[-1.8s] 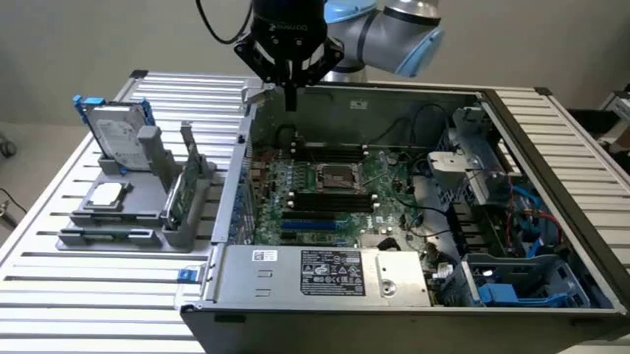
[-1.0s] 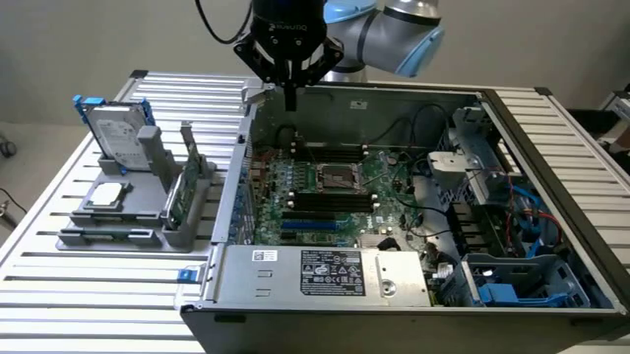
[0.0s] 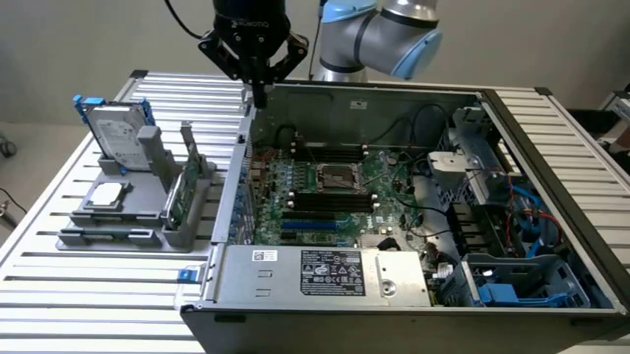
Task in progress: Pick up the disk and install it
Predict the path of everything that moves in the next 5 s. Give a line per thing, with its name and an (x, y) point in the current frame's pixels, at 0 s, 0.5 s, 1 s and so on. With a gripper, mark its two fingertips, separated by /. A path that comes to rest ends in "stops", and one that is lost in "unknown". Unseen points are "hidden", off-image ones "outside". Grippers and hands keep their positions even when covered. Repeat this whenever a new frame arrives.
gripper: (266, 110)/(265, 110) (250, 107)/(249, 107) (234, 104)/(234, 104) (220, 100)/(219, 100) (205, 97)/(205, 97) (192, 94)/(191, 94) (178, 91)/(178, 91) (165, 89)/(165, 89) (151, 87)/(150, 87) (136, 87)/(135, 87) (120, 86)/(120, 86)

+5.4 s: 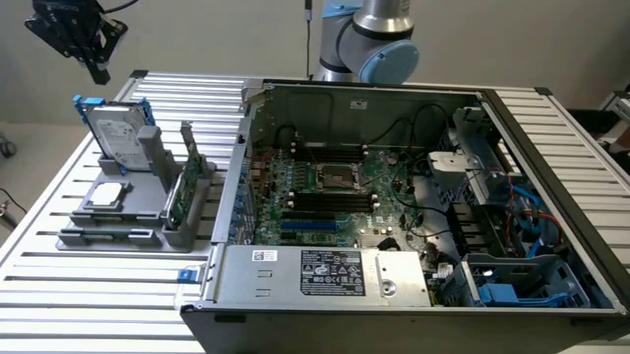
gripper: (108, 86)/(107, 86) (93, 86)/(93, 86) stops

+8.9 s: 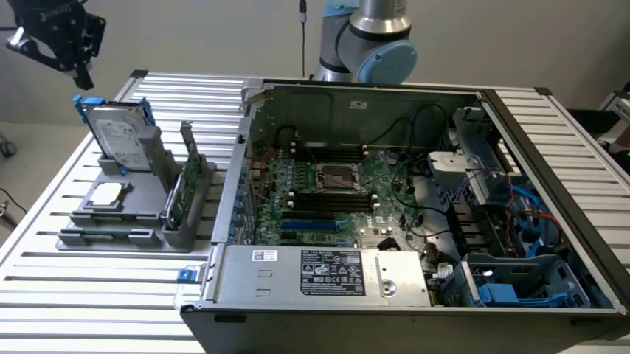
gripper: (90, 91)/(89, 92) (90, 92)/(90, 92) (91, 93)/(91, 94) (92, 94)/(91, 94) (92, 94)/(92, 94) (93, 93)/(93, 93) (94, 92)/(94, 92) (92, 93)/(92, 93) (93, 93)/(92, 94) (97, 91)/(91, 99) (102, 92)/(91, 106)

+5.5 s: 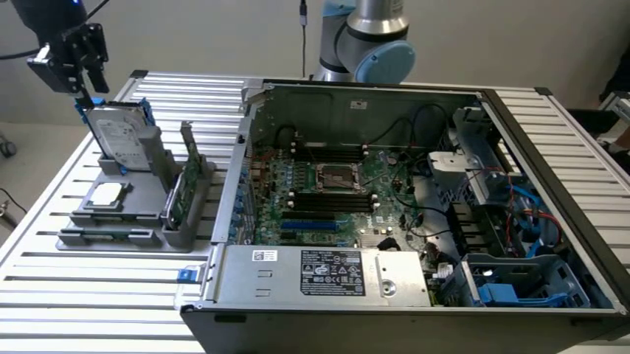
gripper: (105, 95)/(92, 111) (106, 100)/(94, 116) (107, 104)/(95, 120) (108, 107)/(96, 123) (109, 110)/(98, 127) (110, 114)/(100, 130) stops

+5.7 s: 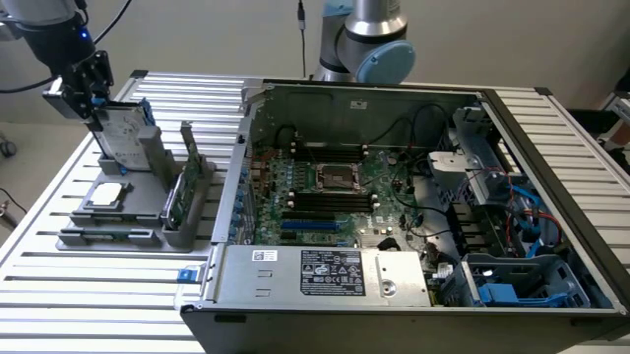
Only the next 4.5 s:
hard disk in blue caddy: (122, 136) (122, 136) (122, 136) (122, 136) (122, 136) (122, 135) (120, 132) (119, 129) (117, 126) (113, 119)
gripper: (111, 117)/(101, 133) (111, 119)/(103, 132) (111, 120)/(103, 132) (110, 121)/(104, 131) (110, 122)/(104, 130) (110, 122)/(104, 130) (109, 121)/(104, 130) (108, 119)/(103, 127) (105, 112)/(99, 121) (100, 103)/(94, 111)

